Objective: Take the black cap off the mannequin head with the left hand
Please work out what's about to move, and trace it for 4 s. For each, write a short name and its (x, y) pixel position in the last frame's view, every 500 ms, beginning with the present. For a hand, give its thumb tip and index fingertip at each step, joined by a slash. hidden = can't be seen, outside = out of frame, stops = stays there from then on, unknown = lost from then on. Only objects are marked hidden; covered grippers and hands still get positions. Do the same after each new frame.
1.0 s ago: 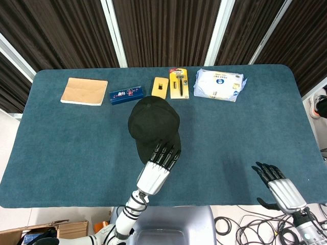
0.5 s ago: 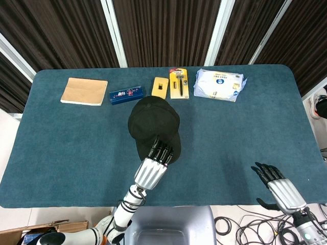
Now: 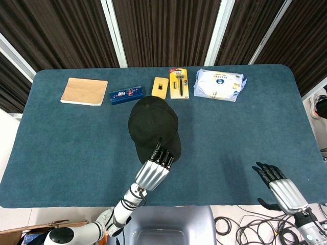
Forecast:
black cap: (154, 130) (153, 128) (154, 126) (149, 113) (126, 98) (104, 109) (91, 137) (89, 153) (89, 156)
left robot hand: (166, 155)/(172, 156) (165, 154)/(171, 155) (164, 151)/(171, 152) (154, 136)/(162, 137) (131, 124)/(140, 124) (111, 130)/(119, 131) (100, 151)/(106, 151) (105, 176)/(114, 159) (98, 198)/(103, 173)

